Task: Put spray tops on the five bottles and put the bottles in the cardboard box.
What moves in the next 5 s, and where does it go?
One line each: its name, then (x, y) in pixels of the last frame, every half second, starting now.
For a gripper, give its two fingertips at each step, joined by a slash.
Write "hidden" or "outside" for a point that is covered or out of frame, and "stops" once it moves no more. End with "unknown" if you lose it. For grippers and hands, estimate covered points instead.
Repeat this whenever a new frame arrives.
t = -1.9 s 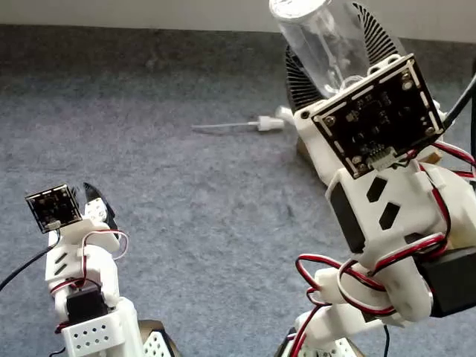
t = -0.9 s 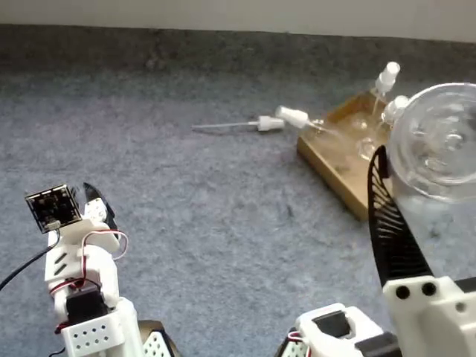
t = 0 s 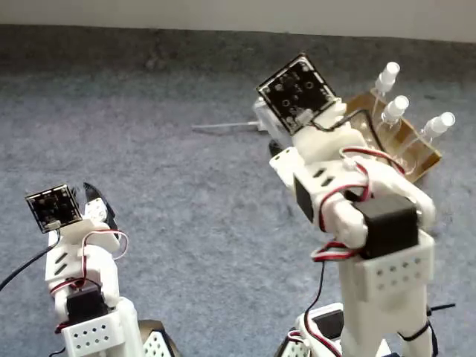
clear plastic bottle: (286, 134) hidden hidden (262, 222) (262, 222) (262, 222) (262, 222) (262, 222) (262, 222) (250, 221) (244, 221)
right gripper: (272, 143)/(316, 123) (257, 176)/(292, 158) (254, 201)/(285, 183) (251, 226)/(279, 208) (251, 233)/(286, 201) (246, 219)/(293, 181) (265, 223)/(303, 195) (290, 231)/(315, 218) (292, 249)/(306, 239) (265, 262)/(275, 249) (242, 283)/(246, 262)

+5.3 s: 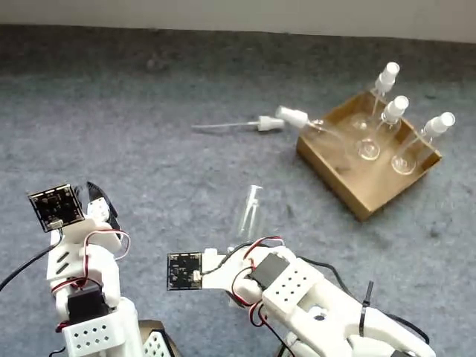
clear plastic bottle: (247, 223) (247, 223) (247, 223) (247, 223) (247, 223) (247, 223) (242, 211) (245, 212) (250, 213) (255, 215) (260, 208)
right gripper: (231, 292)/(234, 266) (231, 274)/(236, 235) (242, 239)/(248, 190) (250, 242)/(251, 197) (251, 239)/(248, 197) (242, 222)/(237, 177) (227, 216)/(217, 164) (229, 222)/(236, 155) (233, 227)/(261, 182) (237, 232)/(286, 208) (243, 226)/(289, 210)

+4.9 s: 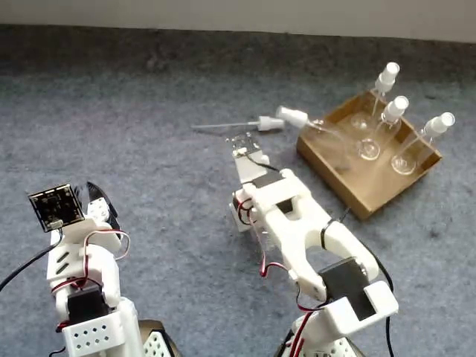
clear plastic bottle: (259, 211) (264, 193) (266, 189) (263, 196) (263, 199) (242, 206) (250, 210) (253, 216) (251, 221) (255, 220) (256, 220)
right gripper: (242, 231)/(289, 212) (245, 206)/(292, 202) (251, 177)/(284, 211) (251, 183)/(278, 221) (251, 186)/(277, 222) (231, 192)/(258, 228) (239, 194)/(264, 233) (242, 198)/(265, 239) (239, 204)/(266, 250) (236, 200)/(283, 244) (239, 202)/(296, 222)

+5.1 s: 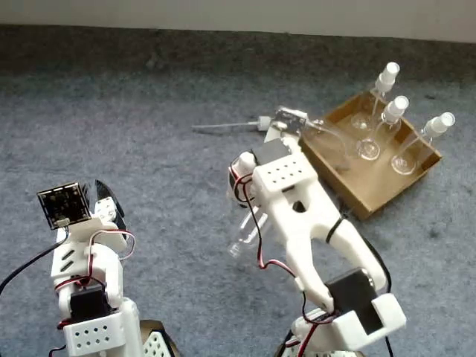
clear plastic bottle: (256, 220) (256, 220) (256, 220) (256, 220) (256, 220) (255, 220) (248, 221) (245, 223) (247, 231) (249, 236) (243, 223)
right gripper: (239, 202)/(299, 217) (262, 192)/(321, 216) (273, 205)/(324, 203) (284, 217)/(327, 190) (290, 230)/(298, 178) (270, 225)/(259, 161) (257, 234)/(244, 172) (246, 239)/(245, 195) (248, 248)/(248, 208) (251, 253)/(250, 215) (244, 239)/(245, 204)

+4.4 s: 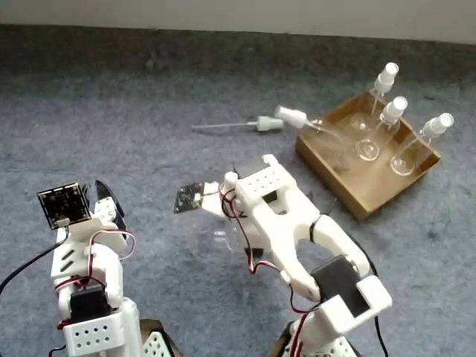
clear plastic bottle: (251, 238) (244, 226) (241, 218) (249, 232) (257, 246) (264, 254) (269, 244) (274, 233) stops
right gripper: (253, 256)/(251, 217) (245, 242)/(246, 206) (241, 234)/(244, 201) (247, 250)/(253, 214) (253, 265)/(261, 227) (257, 274)/(270, 236) (258, 256)/(279, 225) (259, 238)/(289, 213) (260, 230)/(294, 210) (260, 236)/(292, 214) (261, 237)/(292, 214)

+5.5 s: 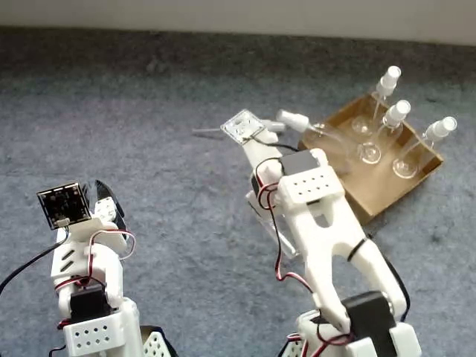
clear plastic bottle: (273, 226) (274, 226) (274, 226) (274, 226) (276, 224) (284, 201) (300, 208) (305, 207) (308, 203) (313, 199) (323, 196)
left gripper: (86, 185)/(96, 180) (87, 185)/(98, 179) (89, 184)/(100, 179) (89, 184)/(100, 179) (89, 184)/(100, 179) (90, 184)/(100, 179) (100, 200)/(109, 196) (112, 206)/(121, 204) (124, 209)/(134, 208) (133, 209)/(143, 205) (139, 202)/(149, 195)
right gripper: (262, 222)/(299, 199) (264, 236)/(300, 210) (266, 239)/(297, 212) (264, 231)/(291, 208) (262, 226)/(288, 207) (268, 220)/(299, 198) (278, 217)/(315, 202) (282, 212)/(322, 202) (286, 207)/(326, 200) (292, 202)/(333, 199) (303, 199)/(344, 198)

